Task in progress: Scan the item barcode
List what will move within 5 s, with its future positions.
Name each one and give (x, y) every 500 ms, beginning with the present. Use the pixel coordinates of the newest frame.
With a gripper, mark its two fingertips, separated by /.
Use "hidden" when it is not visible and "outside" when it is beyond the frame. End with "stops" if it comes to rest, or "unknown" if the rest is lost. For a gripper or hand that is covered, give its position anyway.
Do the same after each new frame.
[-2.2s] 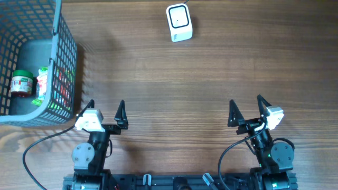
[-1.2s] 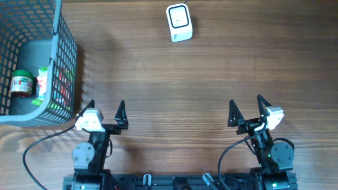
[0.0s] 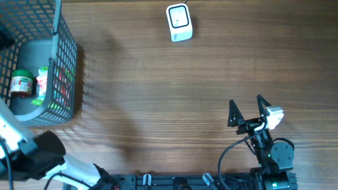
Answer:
teal packet: (46, 84) hidden hidden hidden hidden (161, 90) (162, 93) stops
pink tissue pack: (45, 83) (45, 83) hidden hidden hidden hidden (163, 93) stops
red stick sachet: (62, 88) (62, 88) hidden hidden hidden (171, 103) (176, 106) stops
left gripper: (1, 27)/(13, 40) (38, 64)/(43, 79) (42, 75)/(43, 89) (76, 82)/(79, 91) (128, 91)/(136, 93) (127, 74)/(140, 79) (49, 18)/(64, 39) (19, 52)/(29, 66) (35, 62)/(40, 78) (31, 66)/(40, 75) (19, 76)/(34, 75)

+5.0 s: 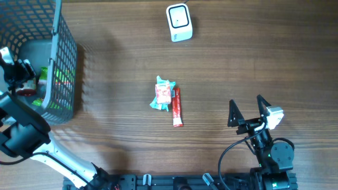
green-lidded jar: (26, 83) (29, 84) (63, 66) (127, 78) (144, 95) (145, 97) (145, 97) (145, 97) (145, 97) (146, 97) (151, 98)
green snack bag: (53, 88) (53, 88) hidden (53, 88) (53, 88) (53, 88) (53, 88) (45, 72) (44, 48) (121, 88) (131, 93)
pink tissue pack: (163, 93) (163, 93) (163, 93) (163, 93) (165, 94) (167, 94) (167, 94) (167, 94) (167, 94) (167, 94) (170, 94)
left gripper: (19, 76)/(34, 75) (22, 82)/(36, 79) (65, 66)/(73, 73) (126, 78)/(139, 84) (137, 93)/(157, 93) (85, 70)/(102, 75) (19, 53)/(26, 66) (35, 68)/(36, 83) (37, 53)/(43, 67) (120, 78)/(123, 88) (128, 84)/(130, 93)

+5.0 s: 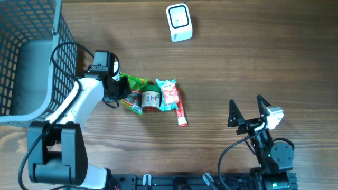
green-lidded jar: (151, 98) (158, 100) stops
pink tissue pack: (170, 94) (177, 94) (177, 94) (177, 94) (177, 94) (177, 94) (177, 94) (177, 94) (176, 95) (175, 86) (179, 74)
red stick sachet: (180, 107) (188, 107) stops
left gripper: (128, 84)/(130, 93) (137, 85)/(138, 96) (138, 67)/(143, 85) (127, 46)/(133, 66) (111, 43)/(121, 63) (105, 43)/(115, 62) stops
right gripper: (232, 100)/(259, 95) (232, 100)/(259, 95) (232, 100)/(259, 95) (232, 101)/(258, 98) (232, 80)/(240, 72) (209, 71)/(211, 64) (186, 81)/(188, 77) (182, 89)/(184, 86) (180, 95)/(181, 92) (180, 89)/(180, 86) (186, 78)/(185, 76)

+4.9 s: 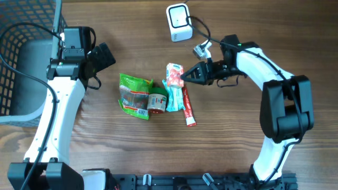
pink tissue pack: (175, 75) (196, 71) (212, 45) (228, 21) hidden hidden (256, 84) stops
right gripper: (182, 79)/(181, 77) (204, 75)/(203, 73) (219, 51)/(218, 47) (210, 20)/(211, 16) (193, 13)/(195, 8) (238, 20)/(238, 14) (258, 74)/(256, 69) (231, 84)/(217, 85) (202, 106)/(192, 101) (193, 117)/(189, 107) (194, 120)/(190, 111)

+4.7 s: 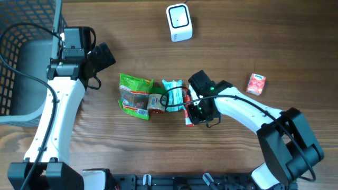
red stick sachet: (188, 107) (191, 106) (192, 105) (192, 105) (194, 98) (197, 90) (201, 65) hidden (192, 15) (194, 24) (222, 60)
right gripper: (192, 120)/(188, 110) (196, 119)/(192, 112) (195, 115)/(189, 111) (195, 115)/(190, 111) (200, 112)/(197, 109) (205, 108)/(204, 105) (206, 83)/(205, 80) (197, 15)/(194, 11) (199, 22)/(200, 19) (204, 32)/(205, 28) (228, 68)/(225, 65)

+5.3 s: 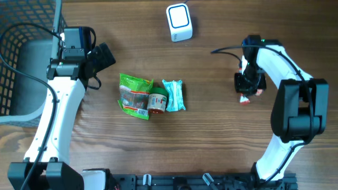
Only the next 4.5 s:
teal packet: (174, 96) (174, 96) (174, 96) (174, 96) (174, 96) (174, 96) (174, 96) (184, 95) (210, 92) (215, 91)
right gripper: (246, 93)/(240, 92) (240, 86)/(237, 74) (232, 73)/(232, 54) (231, 62)/(232, 43) (222, 63)/(224, 44) (202, 80)/(206, 65) (185, 94)/(188, 81) (185, 98)/(186, 85) (208, 96)/(207, 82) (220, 93)/(217, 86)

